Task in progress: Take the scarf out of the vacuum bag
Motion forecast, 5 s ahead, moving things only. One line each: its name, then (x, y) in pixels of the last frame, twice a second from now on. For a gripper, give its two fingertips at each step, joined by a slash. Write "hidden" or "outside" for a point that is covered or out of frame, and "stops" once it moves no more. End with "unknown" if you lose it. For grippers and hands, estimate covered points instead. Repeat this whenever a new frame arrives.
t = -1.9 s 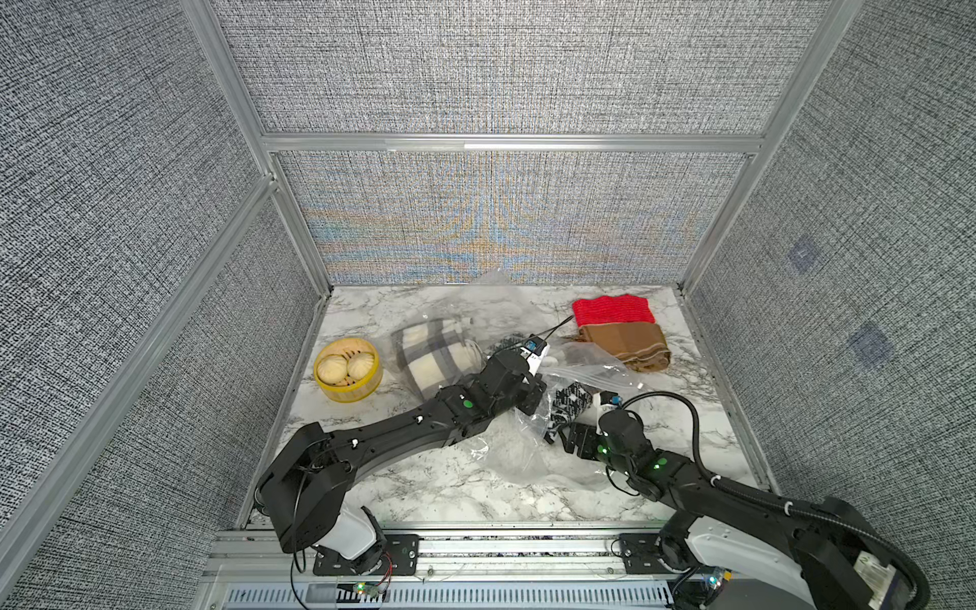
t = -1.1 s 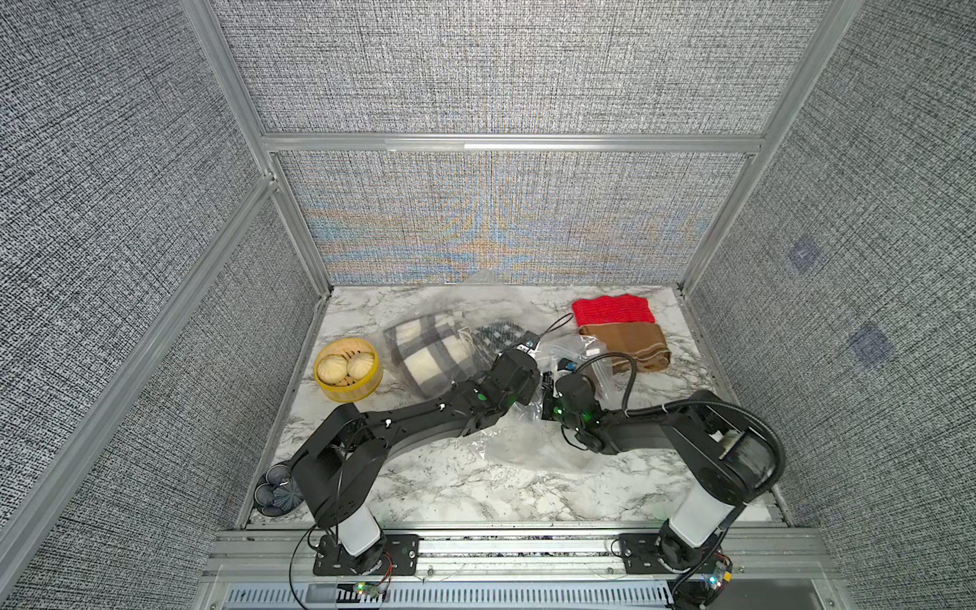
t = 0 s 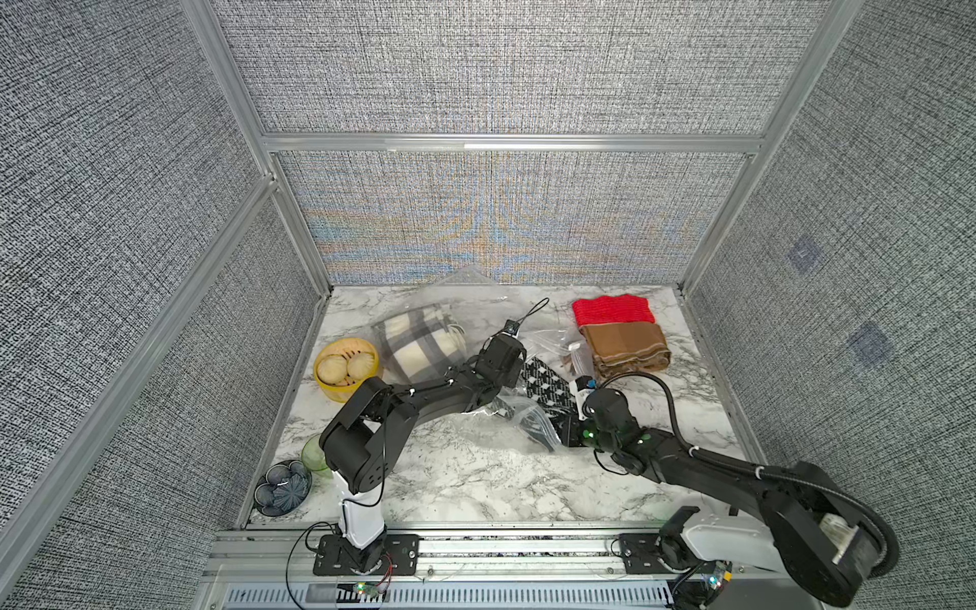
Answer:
black and white houndstooth scarf: (535, 392) (546, 401) (528, 390) (528, 390) (546, 403) (540, 402) (524, 398) (532, 403) (564, 411) (596, 417) (623, 418)
grey and cream plaid scarf: (419, 345) (419, 343) (413, 338) (412, 336) (416, 339) (413, 341) (408, 339) (407, 339) stops
robot's left gripper: (505, 357)/(506, 357) (508, 362)/(508, 362) (497, 361)/(498, 361) (483, 351)/(484, 351) (482, 356)/(483, 356) (494, 353)/(495, 353) (463, 348)/(498, 355) (439, 345)/(474, 347) (428, 353)/(458, 350) (424, 346)/(453, 341) (429, 342)/(458, 336)
robot's right gripper: (553, 423)/(555, 423) (577, 433)/(579, 433) (577, 436)/(579, 436) (564, 411)/(566, 411) (606, 424)/(608, 424) (573, 434)/(575, 434) (570, 423)/(572, 423) (580, 427)/(582, 428) (611, 432)/(613, 432) (658, 430)/(660, 431) (682, 417)/(692, 422)

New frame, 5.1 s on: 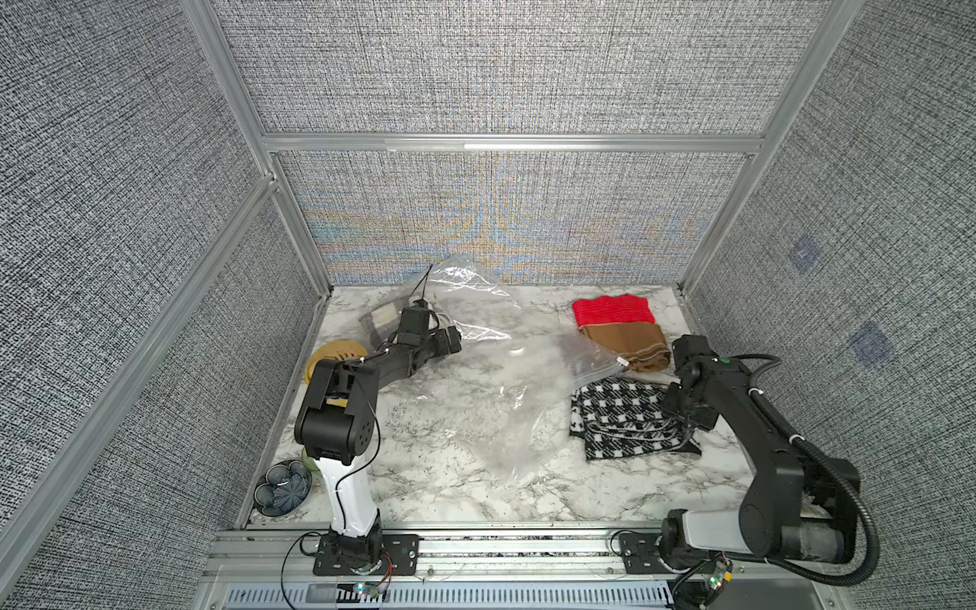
black and white houndstooth scarf: (630, 418) (630, 418) (634, 419) (642, 416) (645, 413) (648, 413) (652, 413) (654, 412) (644, 418) stops
robot's left gripper: (429, 343)/(460, 336) (464, 341)/(496, 345) (510, 399)/(536, 428) (533, 411)/(559, 442) (530, 404)/(531, 404) (502, 369)/(503, 369) (480, 354)/(481, 355) (465, 351)/(467, 352) (477, 365)/(479, 366) (484, 392)/(485, 392) (487, 393)/(488, 394)
robot's right gripper: (677, 414)/(699, 423) (631, 402)/(661, 409) (573, 416)/(601, 416) (589, 413)/(601, 415) (594, 410)/(599, 412) (604, 407)/(607, 409) (616, 414)/(618, 416) (615, 412)/(618, 414) (590, 417)/(609, 425) (626, 431)/(651, 444) (618, 448)/(636, 456)

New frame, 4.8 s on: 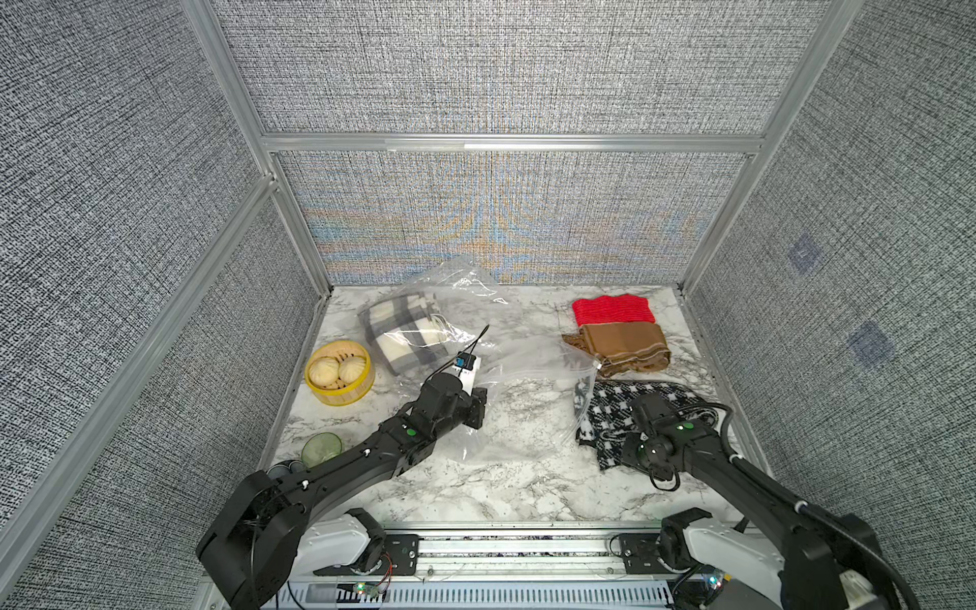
black and white houndstooth scarf: (639, 419) (639, 403) (639, 386) (641, 379) stops
clear plastic vacuum bag: (477, 355) (477, 355) (477, 355) (477, 355) (477, 355) (477, 355) (480, 357) (483, 358) (492, 361) stops
robot's left gripper: (485, 391)/(486, 392) (486, 390)/(487, 390) (488, 394)/(489, 394) (488, 399)/(489, 399) (487, 398)/(488, 399) (486, 394)/(487, 394) (498, 381)/(499, 381) (518, 380)/(519, 380) (522, 380)/(523, 381) (522, 382)/(523, 383) (510, 386)/(511, 387)
robot's right gripper: (626, 458)/(645, 466) (615, 426)/(627, 431) (622, 416)/(632, 419) (615, 402)/(640, 409) (601, 394)/(637, 400) (560, 408)/(576, 404) (501, 411)/(505, 409) (488, 423)/(493, 421) (461, 377)/(476, 376) (437, 360)/(459, 363) (438, 349)/(440, 349)

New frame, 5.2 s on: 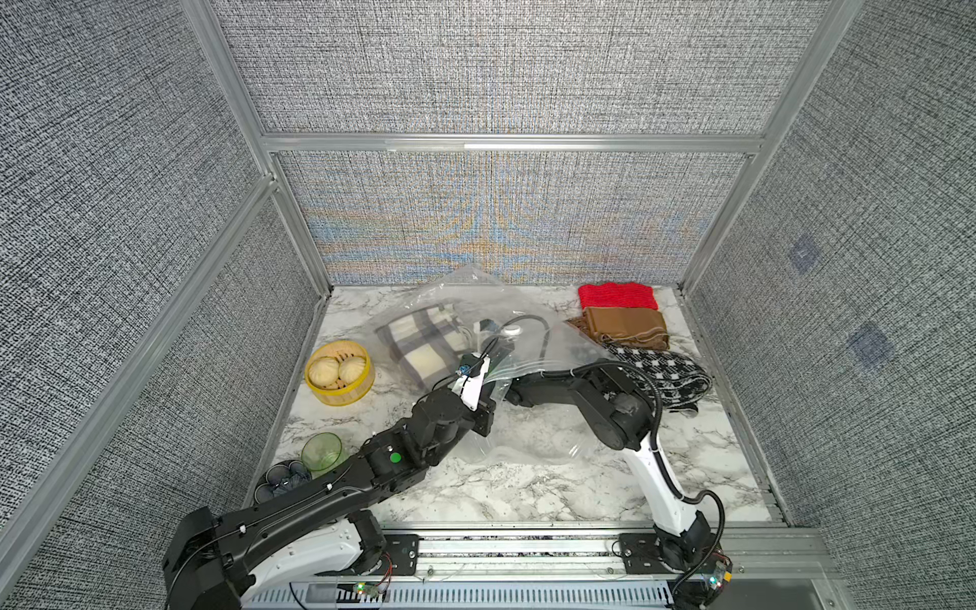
grey and cream plaid scarf: (425, 343) (447, 357) (470, 378) (491, 390) (499, 390) (482, 371) (481, 369) (479, 367) (476, 367) (502, 391) (512, 392)
robot's left gripper: (493, 381)/(494, 382) (477, 366)/(478, 366) (478, 366)/(479, 366) (487, 377)/(488, 377) (495, 379)/(496, 379) (507, 377)/(508, 377) (506, 376)/(507, 376) (509, 374)/(510, 375) (501, 377)/(502, 377) (494, 372)/(495, 372) (493, 382)/(494, 383)
robot's right gripper: (456, 353)/(457, 353) (480, 373)/(481, 373) (507, 394)/(508, 394) (508, 400)/(530, 397) (515, 411)/(542, 406) (505, 395)/(535, 386) (523, 408)/(557, 401) (488, 404)/(515, 404) (496, 395)/(497, 395) (529, 414)/(531, 414) (539, 407)/(552, 407)

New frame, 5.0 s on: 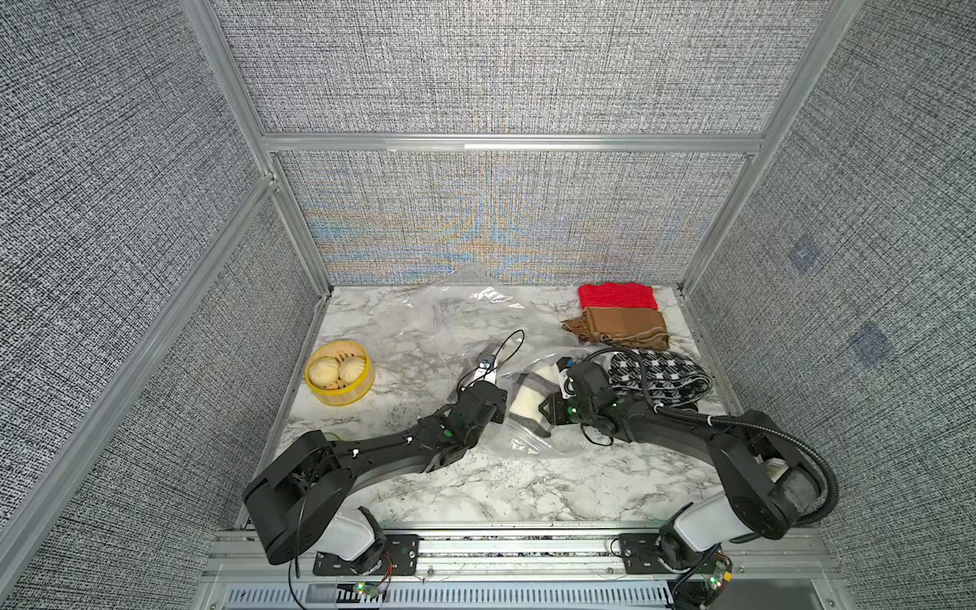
grey and cream plaid scarf: (512, 392) (516, 393) (514, 390) (514, 388) (524, 397) (526, 402) (540, 408) (556, 414) (570, 420) (581, 425) (581, 427)
clear plastic vacuum bag: (488, 360) (486, 360) (486, 359) (481, 357) (478, 356) (477, 355) (474, 354) (471, 353) (469, 352) (466, 350) (461, 345)
robot's left gripper: (493, 382)/(494, 383) (495, 385)/(496, 385) (498, 390)/(499, 390) (492, 390)/(493, 390) (475, 386)/(475, 386) (477, 391)/(478, 391) (463, 381)/(464, 382) (456, 376)/(457, 376) (451, 374)/(452, 374) (444, 357)/(445, 357) (425, 359)/(426, 359)
robot's right gripper: (539, 407)/(552, 407) (534, 419)/(563, 422) (509, 396)/(533, 401) (511, 391)/(513, 392) (530, 406)/(535, 406) (534, 414)/(539, 414) (540, 405)/(545, 404) (579, 427)/(584, 427) (598, 440)/(603, 442) (602, 436)/(607, 437) (594, 436)/(598, 438)

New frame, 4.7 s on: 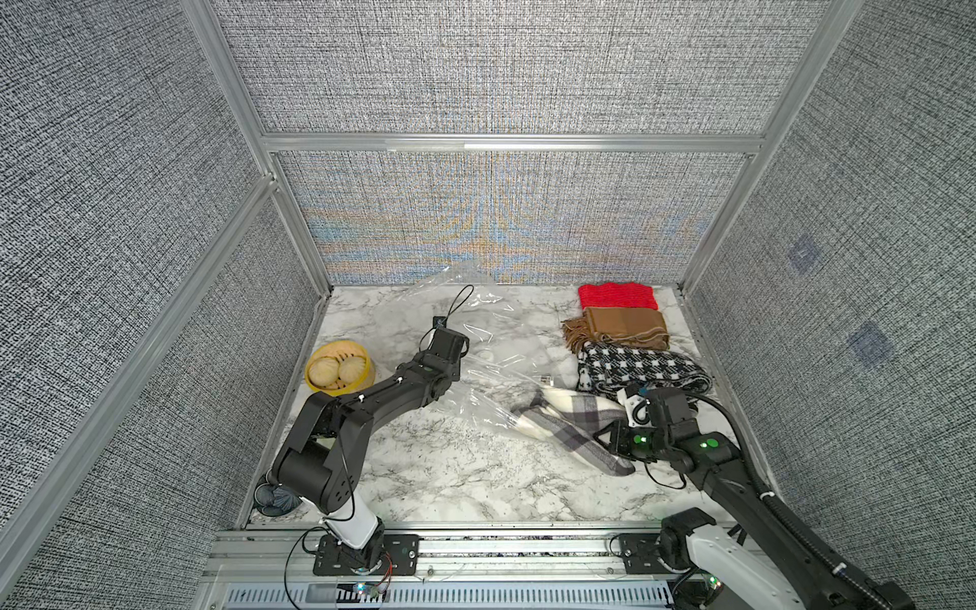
grey and cream plaid scarf: (581, 425) (581, 428) (579, 433) (576, 439) stops
robot's left gripper: (436, 358)/(437, 358) (422, 355)/(422, 355) (428, 360)/(429, 360) (470, 385)/(471, 385) (475, 400)/(476, 400) stops
robot's right gripper: (596, 437)/(601, 439) (598, 441)/(603, 443) (605, 450)/(610, 452) (592, 450)/(609, 456) (589, 441)/(623, 450) (596, 421)/(634, 429) (574, 406)/(614, 407) (553, 408)/(586, 403) (558, 409)/(566, 408) (567, 404)/(596, 401) (560, 408)/(585, 406)

